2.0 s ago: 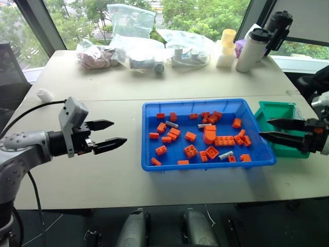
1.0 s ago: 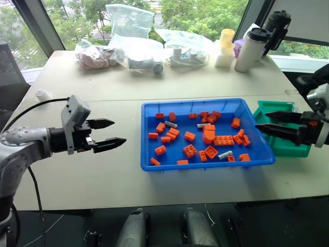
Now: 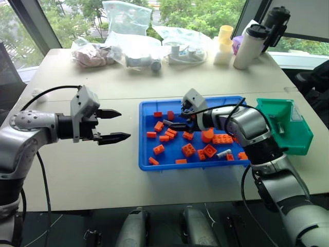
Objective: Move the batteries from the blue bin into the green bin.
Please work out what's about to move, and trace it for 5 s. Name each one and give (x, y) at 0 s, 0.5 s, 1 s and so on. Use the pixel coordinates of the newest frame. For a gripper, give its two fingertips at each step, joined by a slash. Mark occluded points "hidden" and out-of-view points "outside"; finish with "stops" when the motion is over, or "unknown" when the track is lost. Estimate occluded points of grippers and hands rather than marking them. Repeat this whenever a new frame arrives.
gray battery: (171, 124) (171, 123) (191, 102) (246, 85) (282, 114) (280, 126) hidden hidden (279, 136) hidden hidden
small orange brick: (174, 132) (178, 132) (185, 133) stops
left gripper: (122, 114)/(131, 135) (123, 113)/(133, 134) (132, 107)/(143, 128) (156, 102)/(166, 123) (174, 105)/(182, 127) (169, 106)/(175, 129) (162, 113)/(165, 138) (158, 118)/(163, 144) (153, 117)/(159, 142) (152, 120)/(157, 146) (151, 118)/(156, 144)
right gripper: (179, 115)/(168, 127) (171, 117)/(165, 126) (189, 100)/(189, 104) (244, 88)/(243, 90) (281, 110)/(279, 113) (269, 116)/(264, 123) (237, 126)/(229, 145) (224, 124)/(222, 146) (212, 115)/(209, 136) (202, 111)/(200, 131) (198, 114)/(196, 132)

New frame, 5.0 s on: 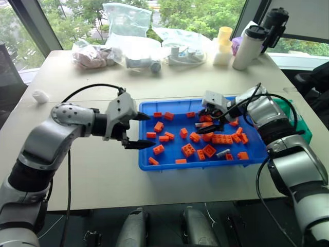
gray battery: hidden hidden hidden hidden hidden (278, 136) (276, 135) (280, 139) (284, 142) (285, 142) hidden
gray battery: (203, 125) (202, 125) (203, 123) (203, 123) (217, 105) (258, 90) (281, 113) (274, 127) hidden hidden hidden
long orange brick: (224, 140) (232, 145) stops
large rounded orange block: (208, 135) (217, 133) stops
small orange brick: (196, 137) (202, 144) stops
left gripper: (151, 118)/(156, 144) (153, 116)/(159, 142) (152, 116)/(158, 140) (151, 114)/(157, 138) (154, 113)/(161, 138) (171, 106)/(177, 132) (178, 105)/(182, 131) (173, 110)/(177, 136) (165, 119)/(167, 146) (162, 122)/(165, 149) (162, 122)/(164, 148)
right gripper: (198, 114)/(196, 132) (198, 121)/(197, 128) (199, 113)/(199, 119) (200, 114)/(197, 133) (202, 100)/(201, 108) (243, 84)/(242, 87) (280, 103)/(278, 105) (263, 114)/(258, 123) (230, 129)/(229, 150) (221, 140)/(224, 156) (218, 147)/(219, 152)

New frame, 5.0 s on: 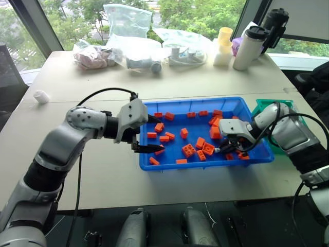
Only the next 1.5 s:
gray battery: (222, 149) (235, 125) (282, 106) (282, 125)
left gripper: (162, 122)/(164, 148) (165, 115)/(170, 139) (185, 92)/(191, 116) (182, 98)/(188, 122)
right gripper: (218, 147)/(219, 152) (233, 124)/(232, 127) (280, 103)/(278, 105) (284, 110)/(280, 112)

